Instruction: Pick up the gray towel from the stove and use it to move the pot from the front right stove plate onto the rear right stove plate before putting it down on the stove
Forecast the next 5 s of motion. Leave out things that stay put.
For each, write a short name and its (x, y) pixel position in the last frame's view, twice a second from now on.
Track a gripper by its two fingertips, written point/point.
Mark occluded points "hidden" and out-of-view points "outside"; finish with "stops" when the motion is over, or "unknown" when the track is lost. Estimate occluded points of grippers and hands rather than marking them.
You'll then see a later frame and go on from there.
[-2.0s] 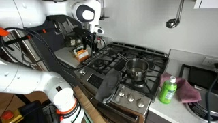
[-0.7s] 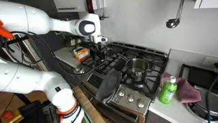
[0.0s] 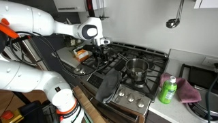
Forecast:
gray towel: (109, 86) (109, 86) (109, 86) (109, 86) (109, 84) (109, 81) (110, 78) (111, 74) (113, 69) (116, 64) (119, 60)
gripper: (105, 65)/(98, 63) (111, 69)/(103, 67) (114, 70)/(107, 68) (114, 71)/(110, 70) (112, 70)/(111, 70) (113, 68)/(113, 68) (115, 62)/(115, 62) (116, 60)/(115, 60) (119, 55)/(119, 55) (124, 47)/(123, 47) (126, 46)/(126, 46)

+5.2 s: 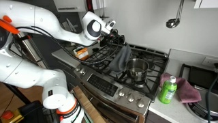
gripper: (126, 45)/(126, 45) (128, 43)/(128, 43) (130, 44)/(130, 45) (131, 43)/(131, 43) (133, 44)/(128, 46) (131, 46)/(124, 47) (126, 46)/(119, 45) (125, 48)/(119, 46) (126, 49)/(121, 46) (126, 51)/(124, 47) (123, 56)/(124, 51)

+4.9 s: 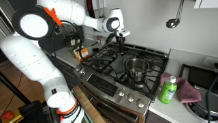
gray towel: (121, 63) (121, 63) (120, 64) (120, 64) (121, 64) (123, 64) (126, 64) (129, 63) (132, 62) stops
steel pot with long handle: (137, 69) (137, 69) (138, 67) (141, 65) (141, 64) (143, 63) (146, 61) (148, 59) (150, 58) stops
gripper: (123, 56)/(124, 51) (123, 58)/(125, 53) (123, 60)/(125, 56) (123, 60)/(124, 58) (123, 60)/(124, 58) (126, 60)/(126, 58) (129, 59)/(129, 57) (131, 58)/(131, 56) (134, 57)/(133, 55) (135, 57)/(134, 55) (136, 54)/(133, 50)

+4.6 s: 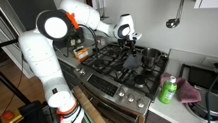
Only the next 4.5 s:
gray towel: (133, 61) (133, 61) (133, 61) (133, 61) (131, 59) (127, 57) (117, 59) (109, 63) (110, 67) (110, 67)
gripper: (135, 57)/(133, 54) (137, 54)/(133, 50) (136, 53)/(135, 52) (136, 52)/(136, 52) (135, 50)/(135, 50) (129, 46)/(129, 46) (116, 45)/(116, 45) (111, 50)/(110, 49) (124, 46)/(120, 44) (130, 44)/(126, 41)

